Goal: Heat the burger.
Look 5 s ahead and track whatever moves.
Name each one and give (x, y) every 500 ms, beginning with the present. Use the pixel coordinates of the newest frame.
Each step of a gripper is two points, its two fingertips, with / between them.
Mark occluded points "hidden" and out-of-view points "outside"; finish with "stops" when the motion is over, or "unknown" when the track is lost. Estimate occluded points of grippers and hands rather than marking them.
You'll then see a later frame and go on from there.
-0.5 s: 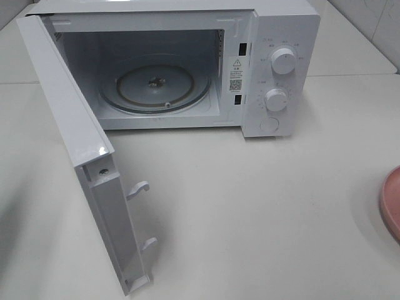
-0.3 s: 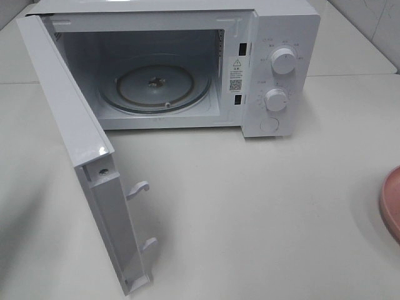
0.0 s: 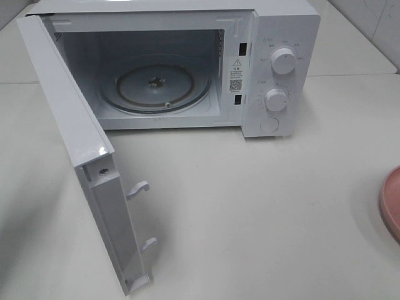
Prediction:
white microwave door: (86, 143) (110, 125) (134, 107) (143, 88) (143, 79) stops
black robot gripper: outside outside (124, 119)/(114, 94) (155, 105)/(140, 84) (198, 97)/(179, 79) (223, 92)/(202, 75) (240, 82)/(216, 67) (249, 101)/(223, 90) (244, 163)/(219, 159) (190, 181)/(141, 167) (154, 186)/(88, 168)

